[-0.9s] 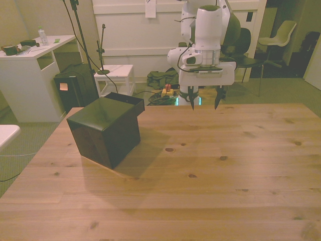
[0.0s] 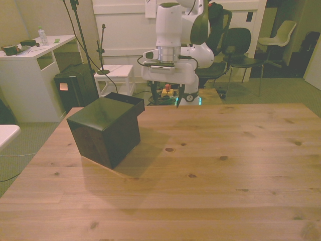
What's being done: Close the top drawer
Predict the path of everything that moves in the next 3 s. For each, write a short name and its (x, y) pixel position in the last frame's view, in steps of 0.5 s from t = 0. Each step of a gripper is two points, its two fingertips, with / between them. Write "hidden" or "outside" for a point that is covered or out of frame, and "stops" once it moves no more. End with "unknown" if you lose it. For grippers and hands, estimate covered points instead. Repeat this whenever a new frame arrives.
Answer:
black top drawer: (114, 110) (114, 110) (114, 110) (114, 111) (111, 112) (108, 115) (104, 117)
gripper: (159, 103)/(178, 106) (147, 101)/(165, 105) (148, 98)/(161, 102) (145, 98)/(150, 100) (135, 102)/(135, 102) (128, 104)/(128, 104) (123, 105)/(123, 105)

